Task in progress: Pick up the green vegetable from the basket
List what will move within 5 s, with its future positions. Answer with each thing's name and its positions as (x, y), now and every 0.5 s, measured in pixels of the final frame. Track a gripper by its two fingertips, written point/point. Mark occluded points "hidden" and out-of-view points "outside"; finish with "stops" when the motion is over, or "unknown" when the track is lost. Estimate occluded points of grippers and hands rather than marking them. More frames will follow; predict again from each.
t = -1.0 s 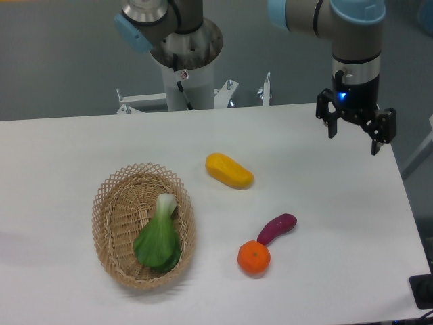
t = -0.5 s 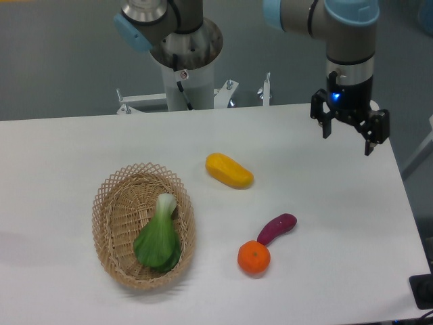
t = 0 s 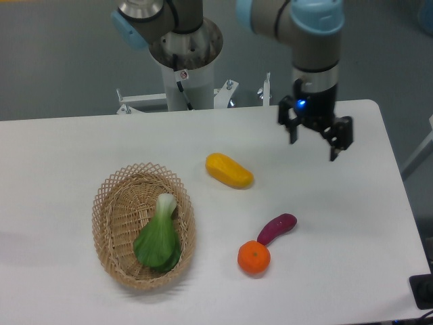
gripper: (335, 156)/(299, 140) (267, 191)/(228, 180) (203, 207)/(167, 196) (176, 216)/(143, 203) (178, 218)/(146, 205) (180, 218)/(148, 206) (178, 218)/(156, 210) (174, 218)/(159, 213) (175, 218)/(160, 212) (175, 217)/(162, 212) (177, 217)/(166, 214)

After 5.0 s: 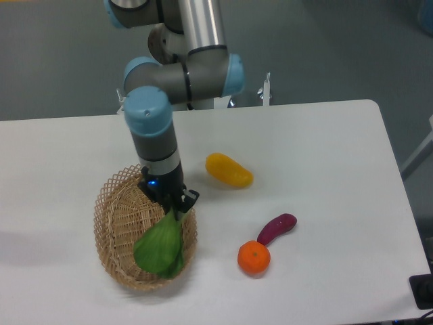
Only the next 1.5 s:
green bok choy: (161, 243) (213, 238) (283, 221) (300, 215)
gripper: (177, 217)/(166, 214) (231, 210)/(218, 206) (303, 195)/(290, 191) (327, 187)/(314, 182)

